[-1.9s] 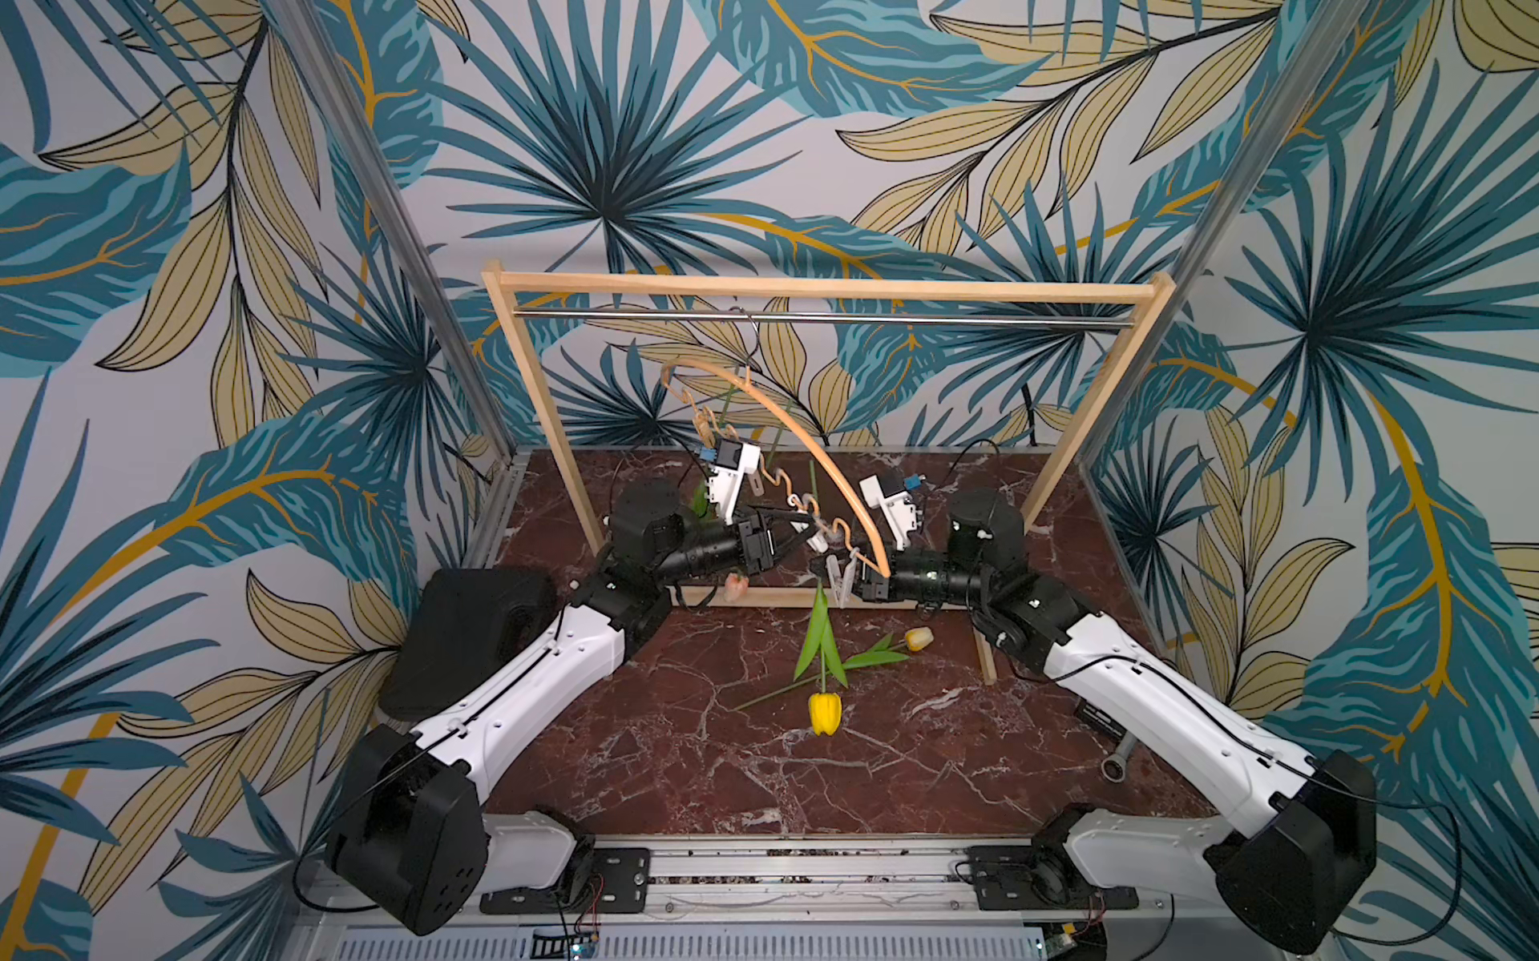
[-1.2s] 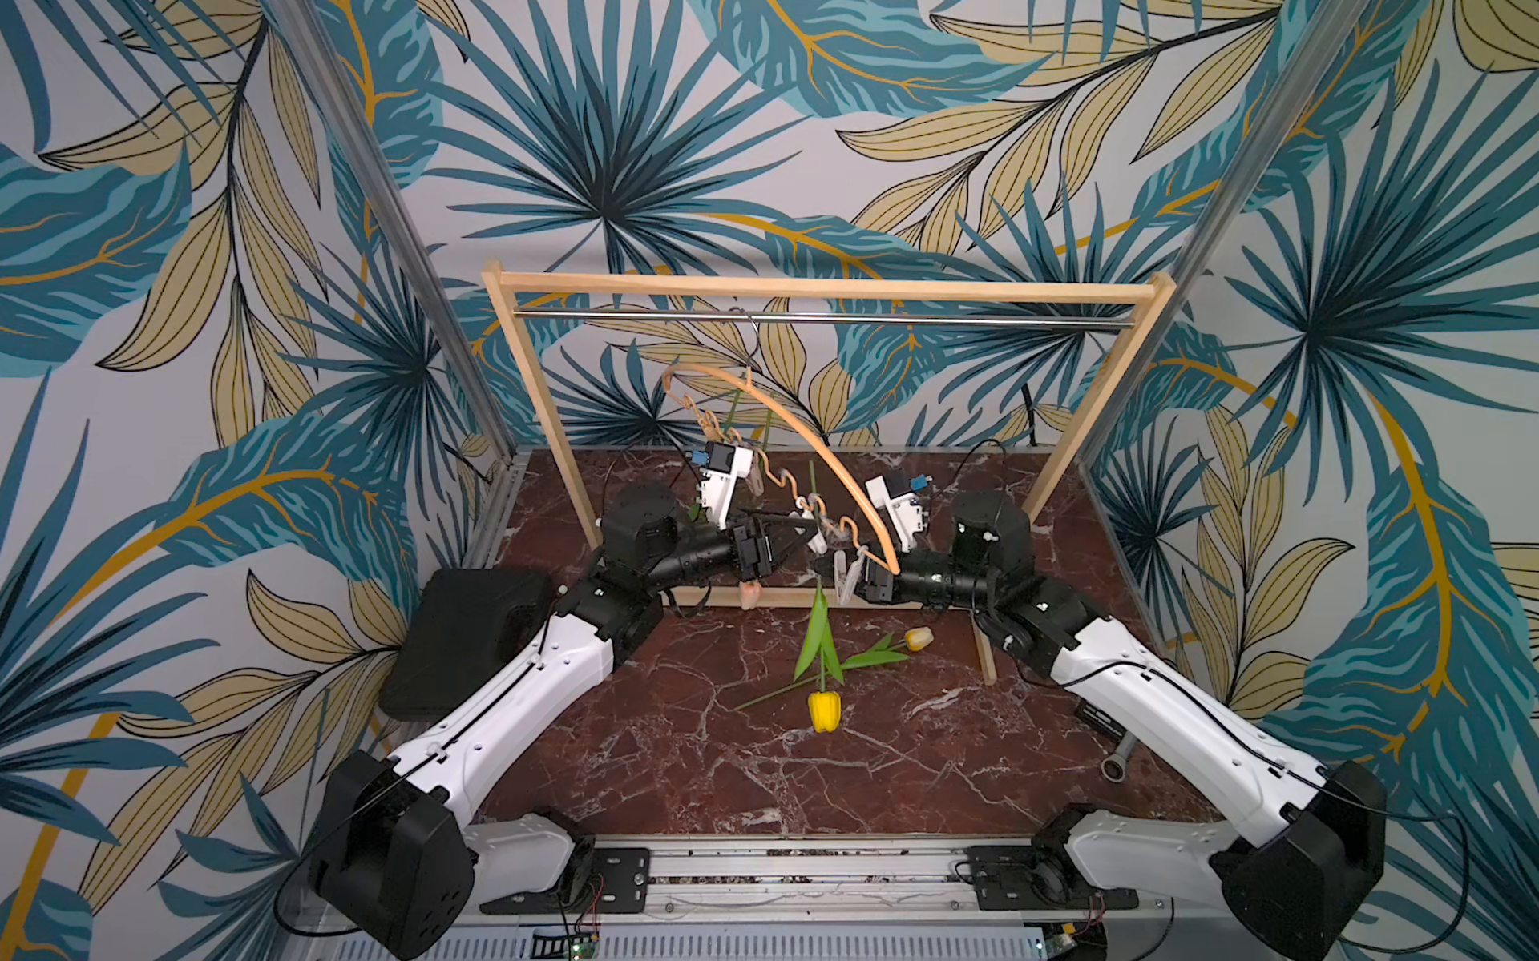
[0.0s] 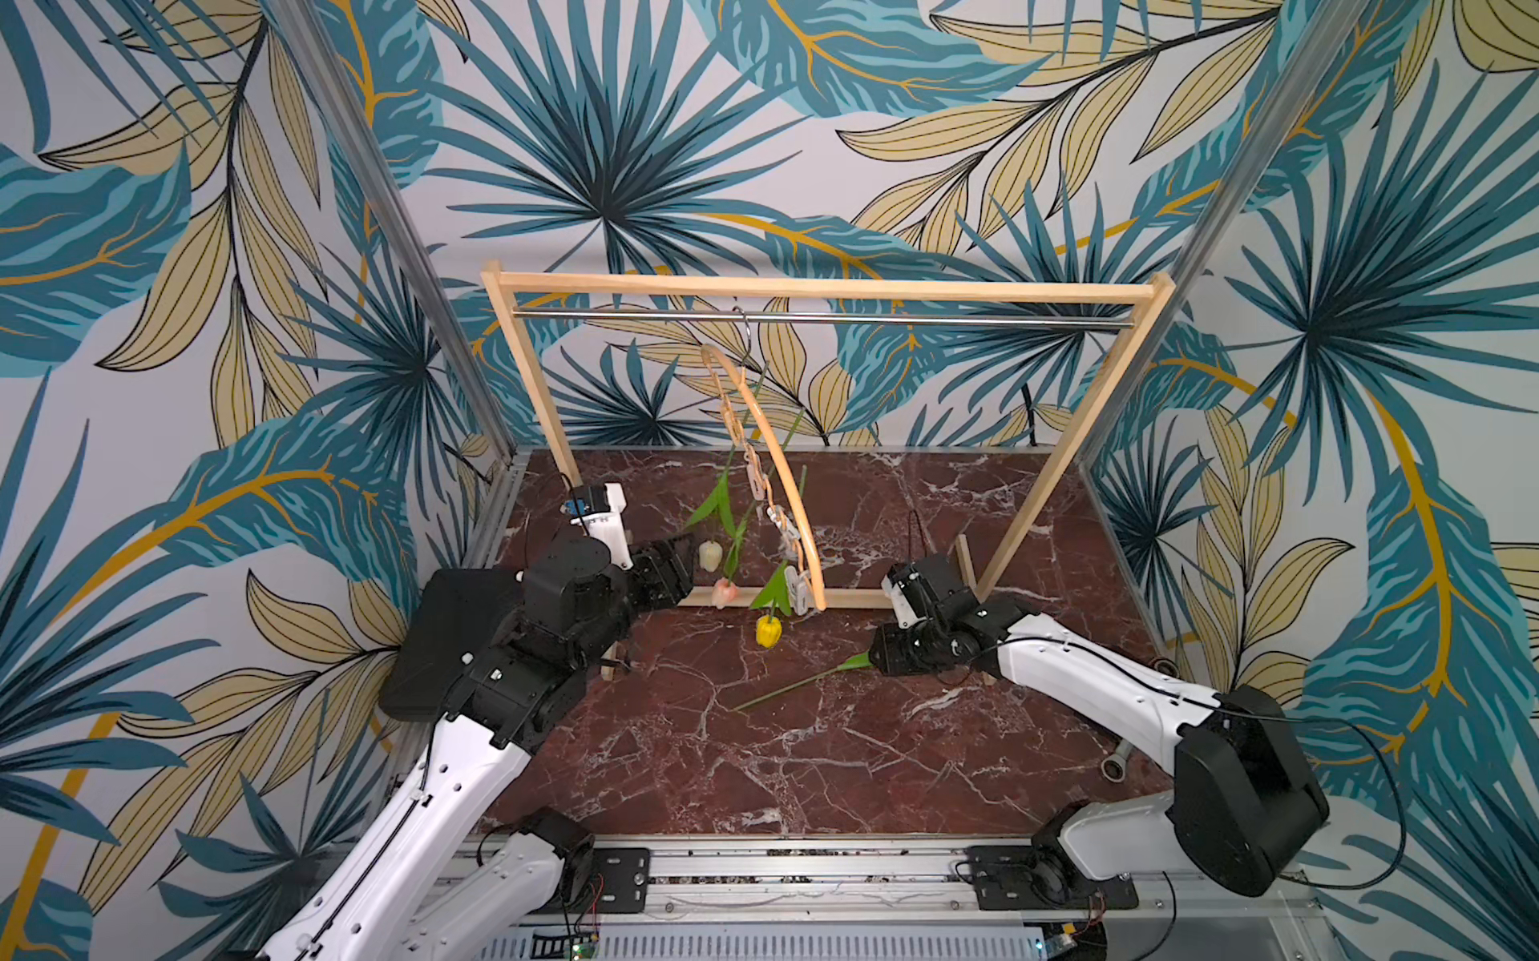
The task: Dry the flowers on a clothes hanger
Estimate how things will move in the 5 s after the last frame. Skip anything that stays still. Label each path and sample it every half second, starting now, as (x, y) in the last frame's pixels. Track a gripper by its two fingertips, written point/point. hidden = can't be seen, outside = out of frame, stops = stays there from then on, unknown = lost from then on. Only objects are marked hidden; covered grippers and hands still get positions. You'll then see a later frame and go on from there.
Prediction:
yellow tulip: (779, 579) (751, 587) (761, 581) (725, 593) (728, 586) (728, 580) (727, 572) (713, 562) (695, 557) stops
peach clothes hanger with clips: (762, 466) (753, 469) (747, 471) (742, 471) (739, 471) (732, 470) (727, 468) (720, 464) stops
white tulip: (717, 500) (728, 484) (739, 481) (747, 485) (757, 489) (766, 488) (774, 488) (783, 480) (790, 476) (795, 482) (801, 484)
robot's left gripper: (656, 546)/(692, 537) (646, 591)/(674, 576) (658, 631)/(683, 616) (654, 650)/(677, 635) (642, 650)/(669, 632) (634, 650)/(662, 630) (634, 652)/(662, 632) (641, 649)/(670, 629) (639, 647)/(669, 628) (627, 652)/(657, 632) (618, 658)/(649, 638)
robot's right gripper: (871, 657)/(892, 655) (844, 663)/(851, 662) (820, 671)/(830, 670) (791, 689)/(801, 688) (764, 679)/(777, 677) (777, 657)/(798, 649) (787, 659)/(806, 653) (790, 685)/(811, 676) (808, 695)/(828, 685) (796, 712)/(812, 704) (758, 689)/(773, 680)

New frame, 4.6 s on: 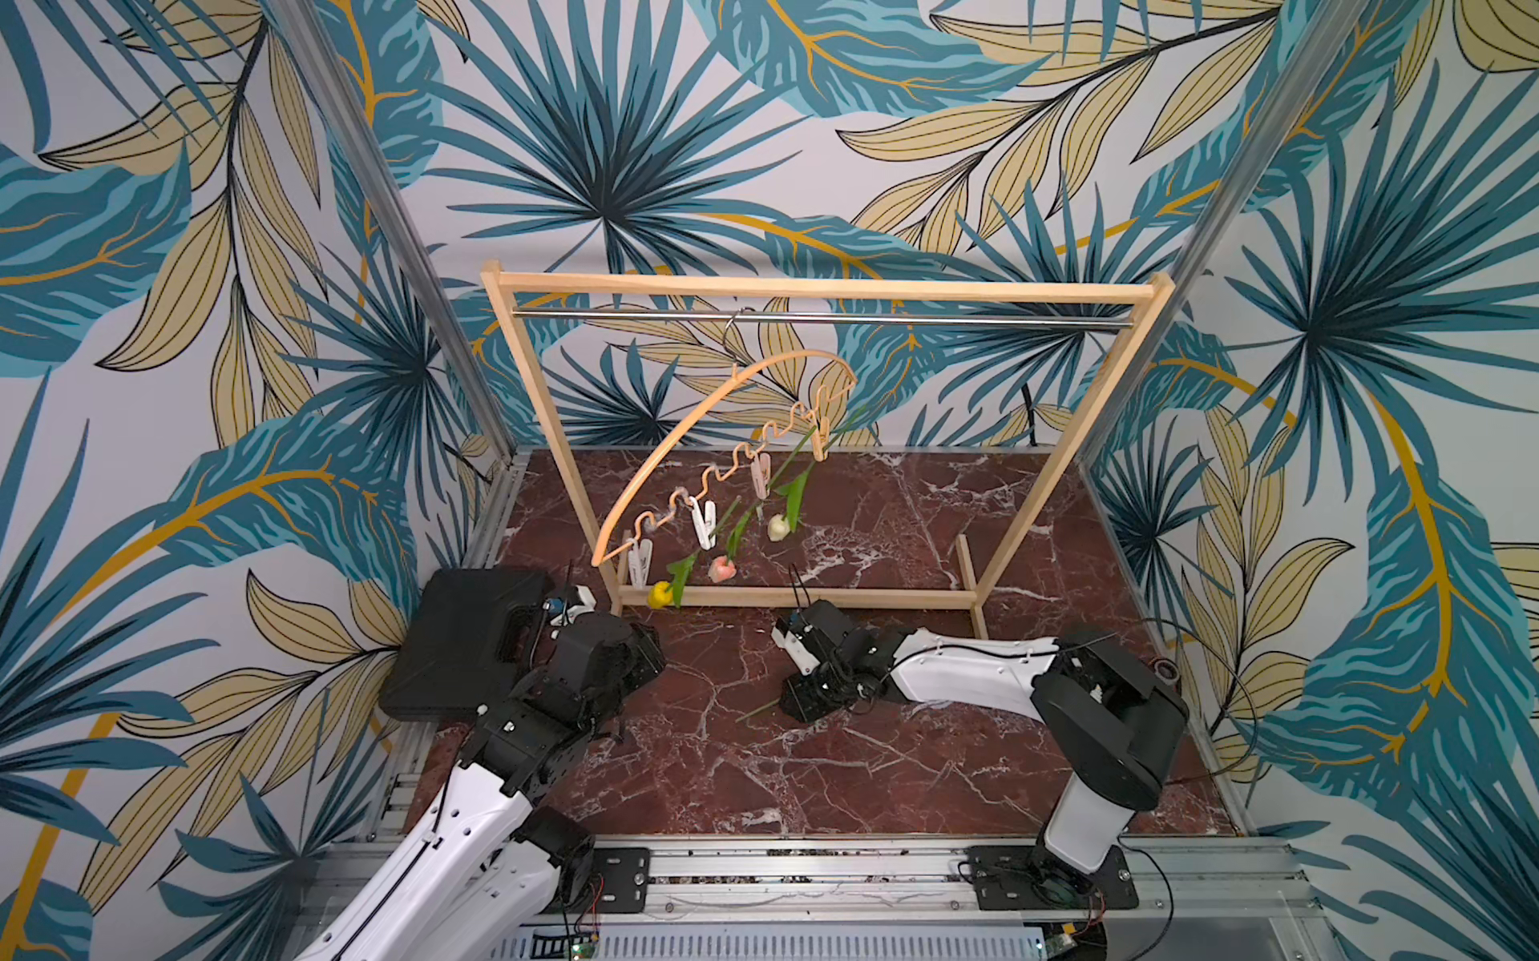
orange-cream tulip: (849, 678) (848, 672) (847, 666) (846, 663) (845, 685) (843, 708) (846, 725) (867, 714) (885, 669) (859, 596) (836, 587)
robot's left gripper: (624, 653)/(655, 633) (618, 663)/(649, 641) (618, 661)/(650, 638) (616, 658)/(649, 635) (613, 662)/(645, 639) (592, 675)/(624, 649) (574, 674)/(606, 648) (502, 658)/(536, 624) (446, 556)/(489, 525) (725, 420)/(757, 415) (805, 449)/(822, 447)
robot's right gripper: (782, 707)/(797, 699) (765, 687)/(783, 675) (795, 681)/(818, 663) (793, 677)/(803, 667) (788, 689)/(801, 678) (802, 693)/(813, 684) (805, 689)/(806, 689) (833, 671)/(834, 671) (866, 596)/(866, 595) (838, 522)/(839, 522) (824, 510)/(825, 510)

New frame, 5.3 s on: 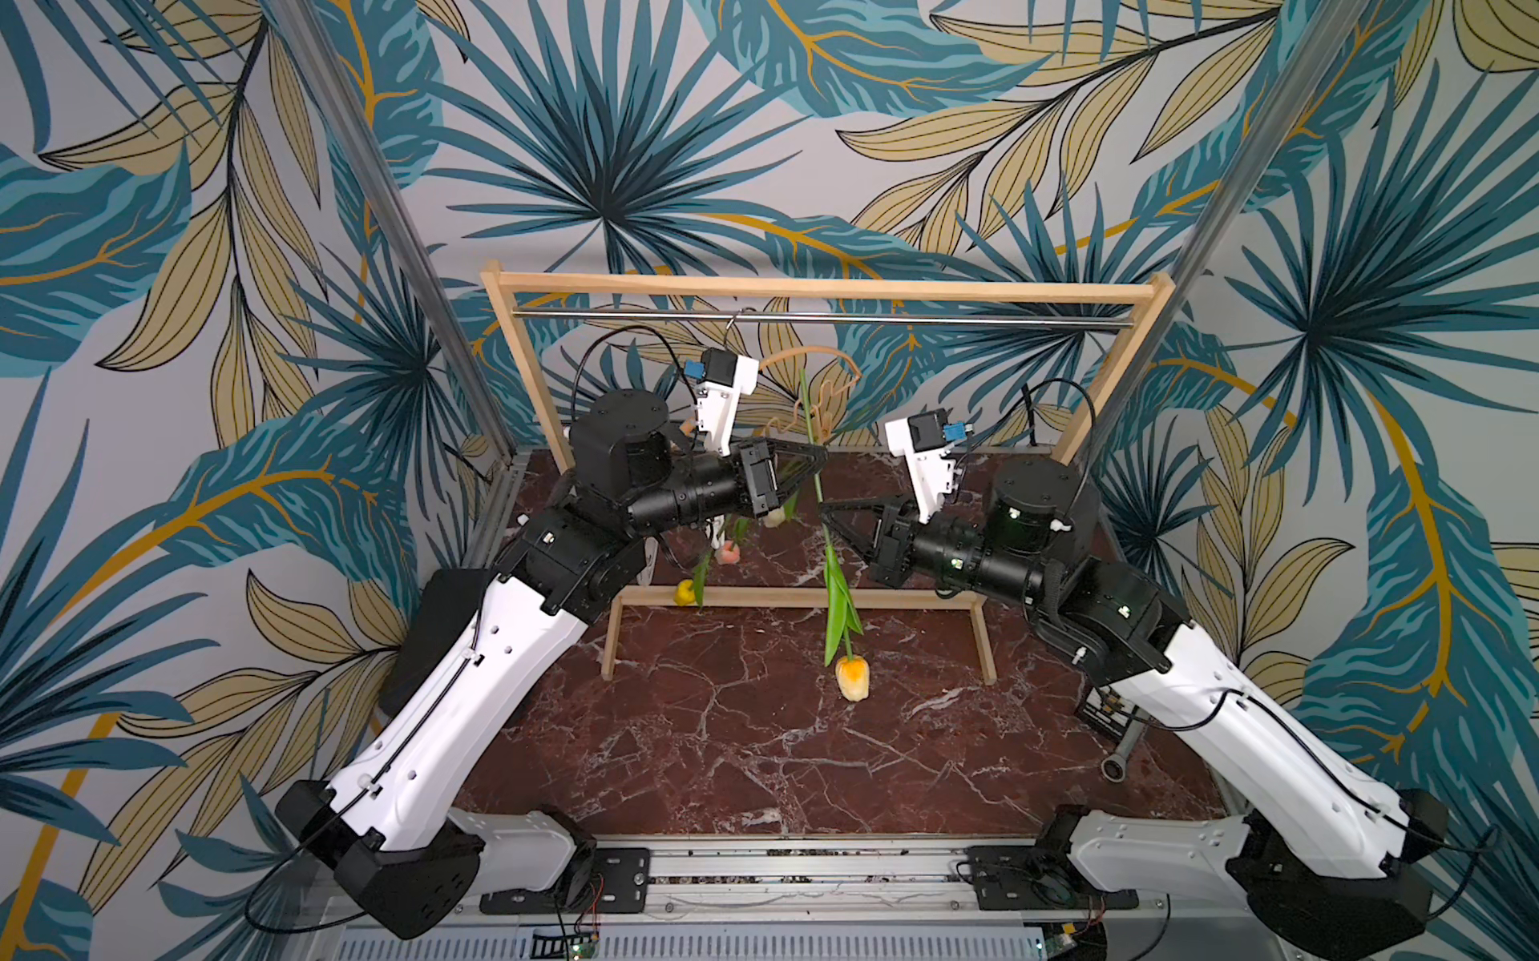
yellow tulip: (705, 555) (707, 560) (707, 558) (709, 562) (704, 559) (695, 551) (679, 509) (726, 584) (728, 573) (749, 582) (755, 575)
orange-cream tulip: (834, 584) (834, 598) (834, 608) (834, 608) (836, 614) (862, 604) (874, 603) (856, 608) (837, 612) (828, 617) (822, 620)
peach clothes hanger with clips: (726, 449) (729, 449) (729, 449) (729, 449) (729, 449) (730, 444) (728, 443) (721, 454) (732, 467) (752, 468) (763, 463)
white tulip: (796, 478) (806, 485) (799, 478) (801, 483) (799, 481) (806, 482) (829, 505) (791, 473) (761, 486) (743, 477) (701, 475)
robot's left gripper: (822, 456)/(825, 456) (831, 468)/(832, 468) (840, 473)/(841, 473) (840, 473)/(841, 473) (823, 462)/(843, 464) (711, 435)/(756, 427) (563, 453)/(626, 432) (555, 503)/(612, 477) (615, 502)/(663, 487) (649, 516)/(692, 508) (675, 529)/(713, 524)
robot's right gripper: (821, 509)/(821, 508) (831, 504)/(840, 500) (829, 534)/(831, 532) (828, 537)/(829, 536) (831, 540)/(831, 540) (862, 538)/(862, 538) (873, 543)/(873, 543) (851, 548)/(852, 548) (830, 557)/(831, 557) (822, 555)/(823, 555) (812, 561)/(813, 561)

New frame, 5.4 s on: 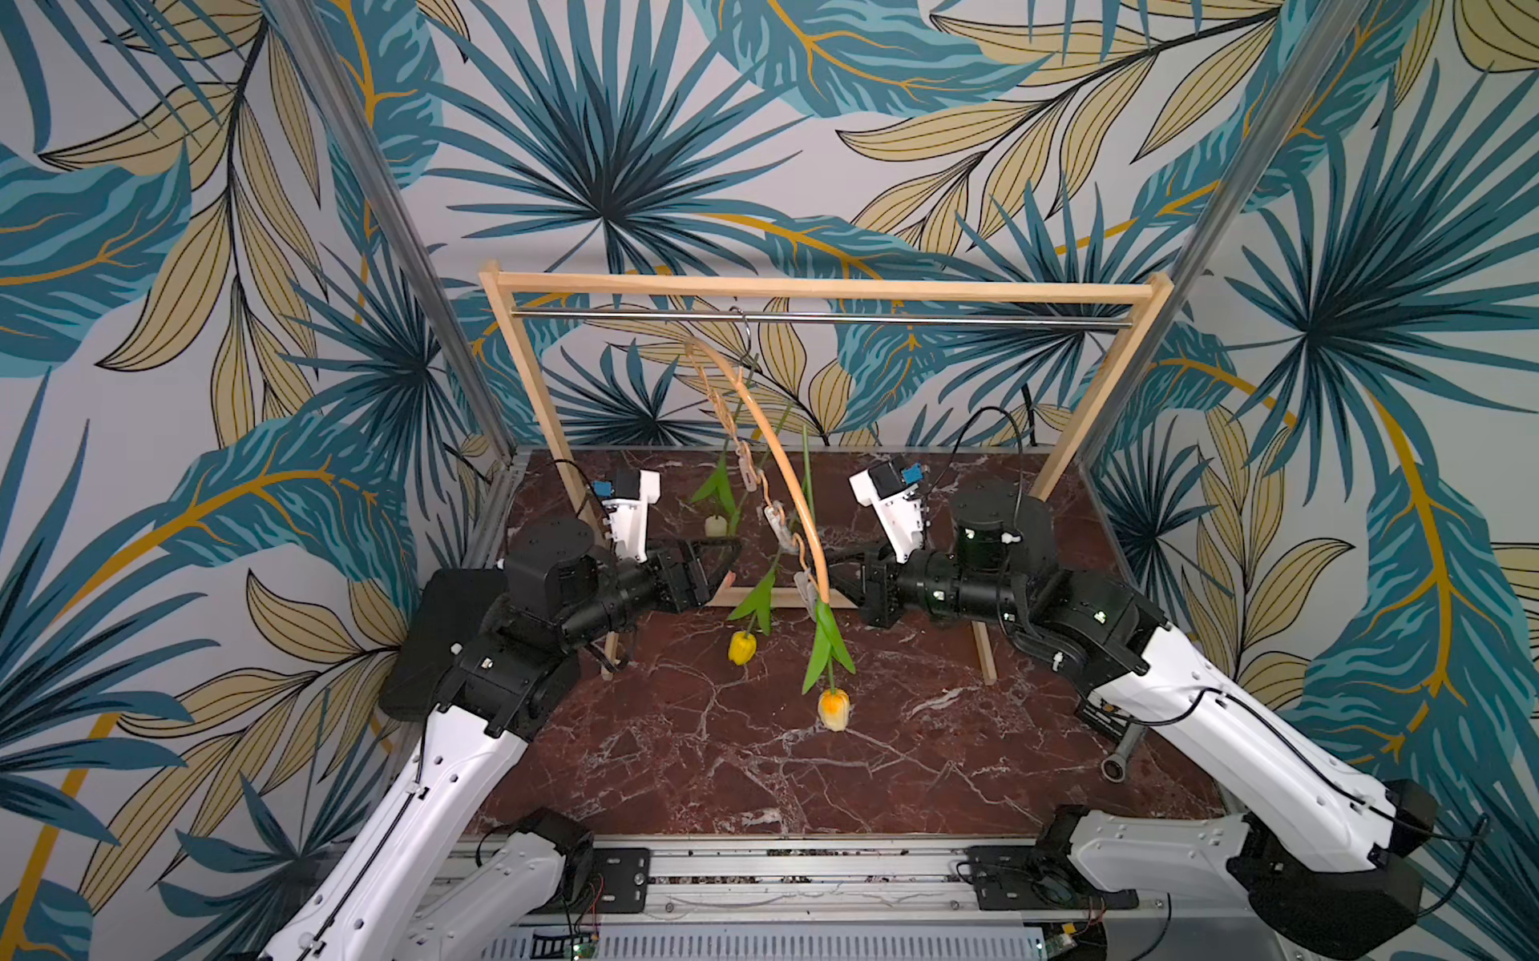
orange-cream tulip: (822, 622) (821, 624) (816, 630) (813, 638) (815, 643) (819, 640) (825, 637) (825, 637) (827, 637) (846, 646) (858, 673)
white tulip: (717, 478) (723, 480) (722, 476) (724, 475) (722, 476) (718, 474) (717, 476) (714, 476) (717, 476) (707, 481) (661, 490)
robot's left gripper: (708, 546)/(740, 544) (738, 579)/(768, 586) (746, 589)/(772, 601) (744, 602)/(774, 618) (761, 585)/(788, 601) (769, 582)/(795, 598) (778, 577)/(804, 592) (781, 576)/(803, 588) (785, 574)/(800, 582) (789, 571)/(800, 577) (806, 581)/(813, 585)
robot's right gripper: (814, 565)/(814, 565) (814, 567)/(815, 566) (804, 575)/(805, 575) (795, 584)/(795, 583) (797, 589)/(797, 588) (799, 586)/(800, 586) (805, 584)/(806, 583) (805, 584)/(806, 583) (810, 583)/(811, 582) (837, 590)/(838, 589) (852, 611)/(853, 610)

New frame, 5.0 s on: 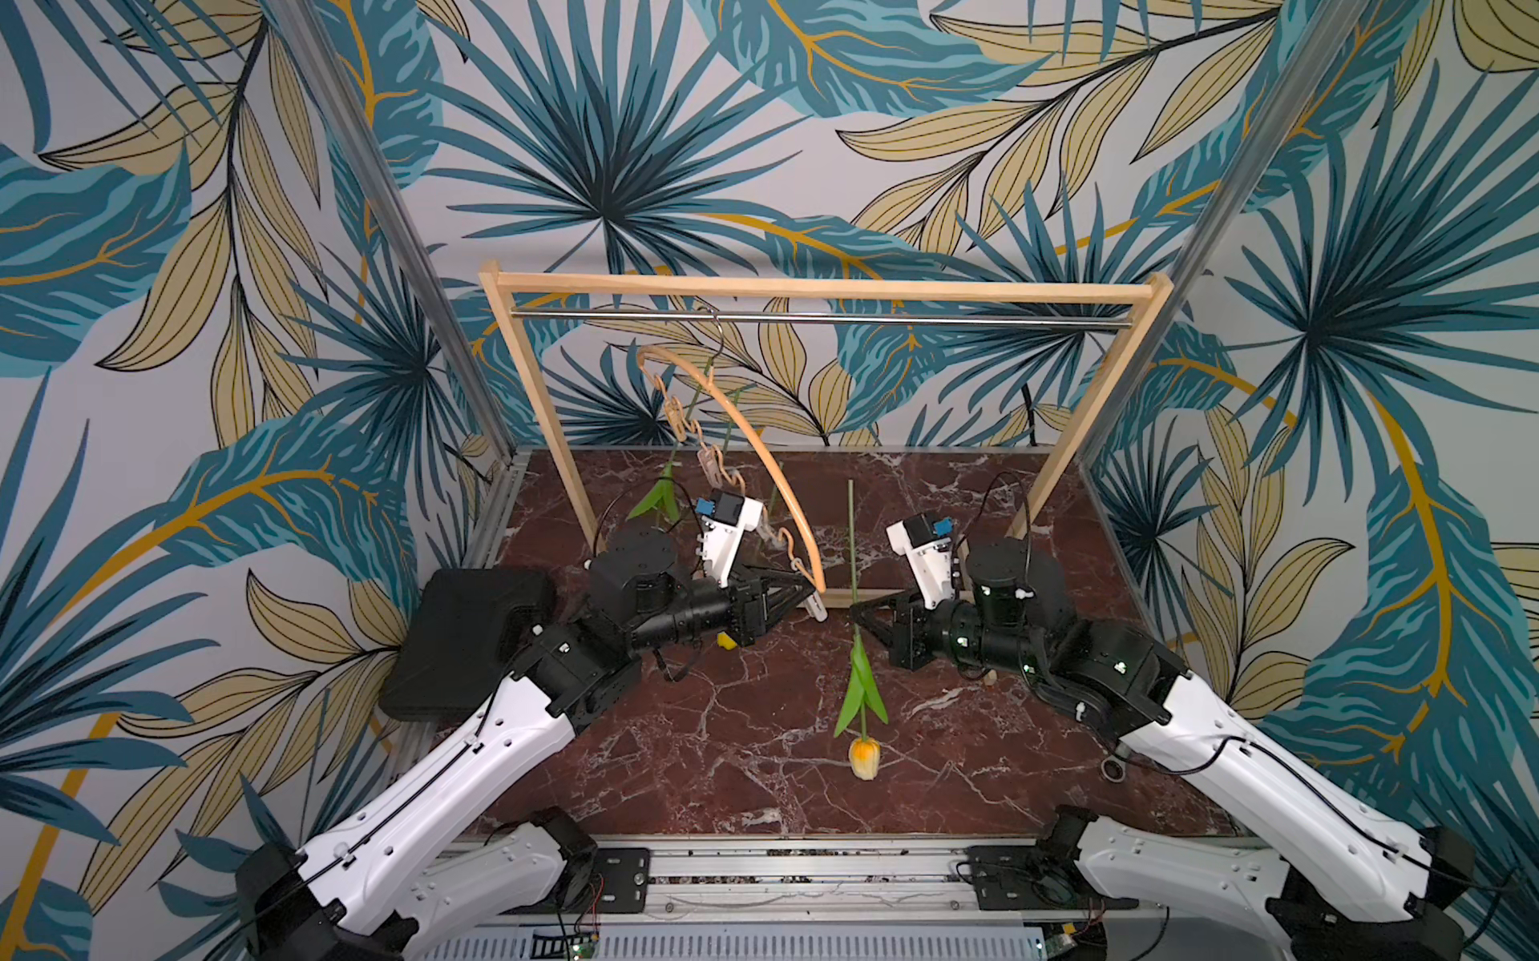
orange-cream tulip: (858, 673) (857, 683) (855, 693) (854, 702) (843, 698) (839, 695) (846, 693) (851, 697) (849, 697) (849, 690) (809, 636)
robot's left gripper: (806, 581)/(813, 585) (834, 586)/(840, 589) (831, 580)/(837, 582) (827, 579)/(832, 579) (826, 579)/(831, 580) (825, 579)/(830, 579) (822, 578)/(826, 579) (817, 583)/(826, 585) (803, 587)/(823, 590) (774, 589)/(801, 594) (620, 581)/(679, 566)
robot's right gripper: (852, 611)/(853, 610) (860, 635)/(860, 635) (856, 641)/(857, 640) (852, 639)/(852, 639) (840, 635)/(840, 635) (836, 633)/(837, 632) (840, 630)/(840, 630) (840, 635)/(841, 634) (837, 633)/(838, 633) (840, 628)/(842, 627) (882, 610)/(908, 601)

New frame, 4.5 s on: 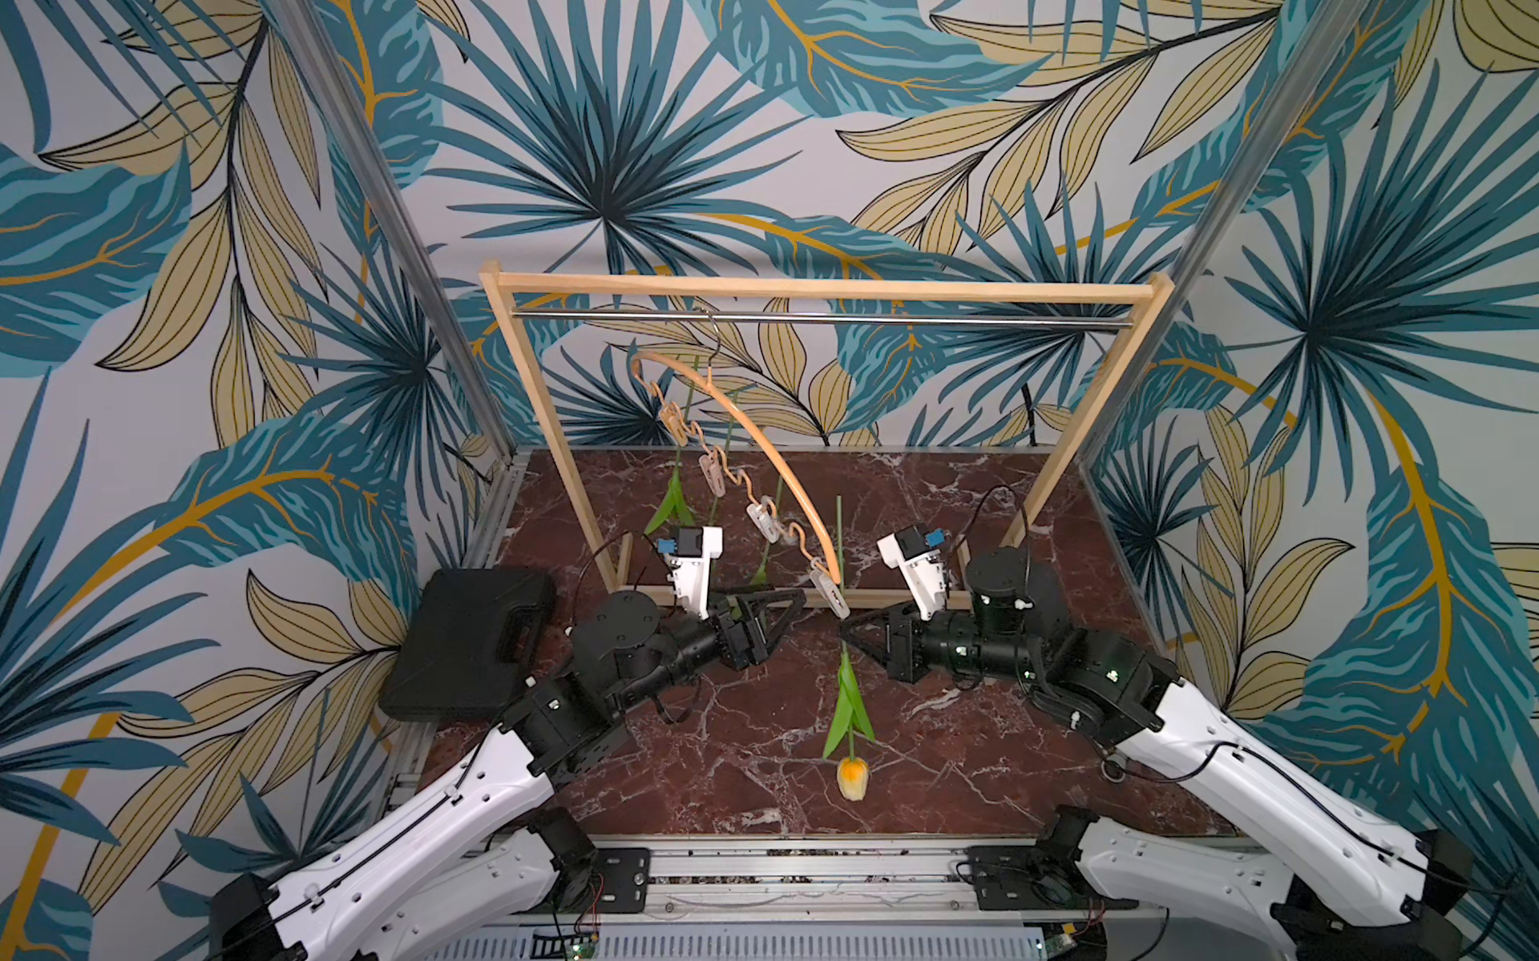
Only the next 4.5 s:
yellow tulip: (760, 584) (736, 556) (750, 589) (748, 568) (743, 577) (760, 569) (754, 575) (748, 581) (748, 533) (729, 577)
orange-cream tulip: (849, 690) (809, 636) (813, 629) (799, 617) (801, 603) (810, 625) (809, 631) (808, 637) (789, 589) (772, 625)
peach clothes hanger with clips: (743, 461) (726, 448) (733, 455) (725, 444) (726, 452) (731, 444) (733, 442) (736, 440) (738, 428) (736, 447)
white tulip: (671, 497) (661, 461) (664, 492) (661, 468) (652, 490) (669, 480) (664, 485) (659, 490) (688, 430) (673, 483)
pink tulip: (712, 533) (696, 509) (703, 536) (707, 517) (700, 526) (707, 519) (701, 525) (695, 531) (721, 480) (702, 526)
robot's left gripper: (774, 589)/(801, 594) (620, 581)/(679, 566) (529, 526)/(613, 507) (483, 582)/(552, 553) (497, 603)/(560, 573) (533, 582)/(594, 562) (554, 573)/(614, 562) stops
robot's right gripper: (840, 628)/(842, 627) (882, 610)/(908, 601) (944, 572)/(1018, 559) (990, 574)/(1067, 585) (1029, 596)/(1095, 622) (992, 570)/(1052, 583) (973, 568)/(1031, 575) stops

